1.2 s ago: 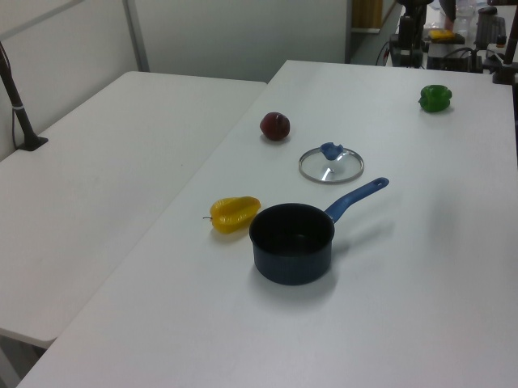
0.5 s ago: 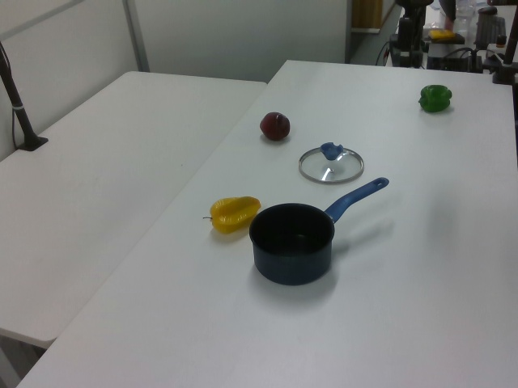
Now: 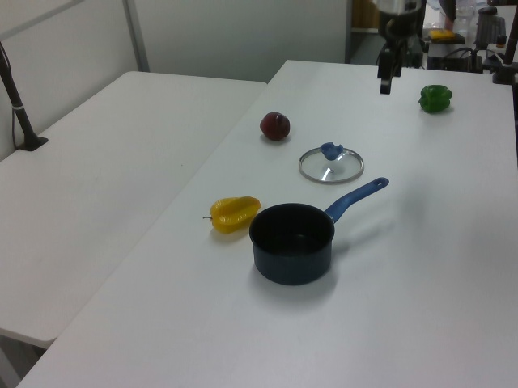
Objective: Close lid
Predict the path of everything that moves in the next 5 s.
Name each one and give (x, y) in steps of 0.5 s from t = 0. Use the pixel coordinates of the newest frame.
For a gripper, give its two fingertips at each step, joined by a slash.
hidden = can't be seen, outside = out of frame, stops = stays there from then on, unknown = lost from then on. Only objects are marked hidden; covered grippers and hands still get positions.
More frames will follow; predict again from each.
glass lid with blue knob: (331, 164) (331, 164) (331, 164) (331, 164) (331, 164) (331, 164) (330, 163) (330, 142) (316, 155) (299, 176) (295, 204)
black robot gripper: (384, 93)/(397, 76) (361, 120)/(374, 103) (338, 143)/(353, 127) (326, 156)/(342, 139) (327, 160)/(340, 143) (328, 159)/(335, 150) (328, 158)/(335, 149) (326, 136)/(333, 126) (311, 149)/(319, 137) (294, 169)/(303, 157) (292, 197)/(300, 183)

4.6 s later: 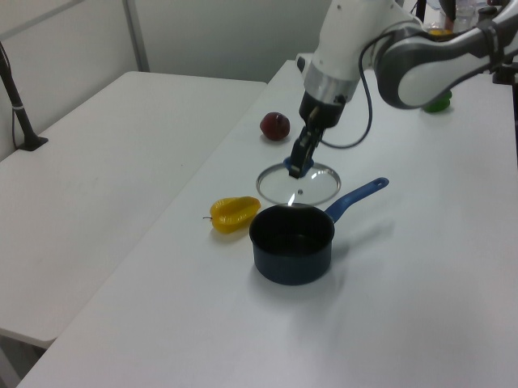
glass lid with blue knob: (299, 183) (295, 208) (291, 222) (290, 227) (290, 229) (289, 227) (290, 225) (292, 224) stops
black robot gripper: (294, 177)/(303, 163) (292, 201)/(300, 187) (289, 214)/(297, 200) (288, 220)/(296, 206) (287, 222)/(295, 208) (287, 220)/(295, 206) (287, 218)/(295, 204) (289, 217)/(297, 203) (290, 218)/(298, 204) (289, 225)/(301, 202) (284, 210)/(300, 185)

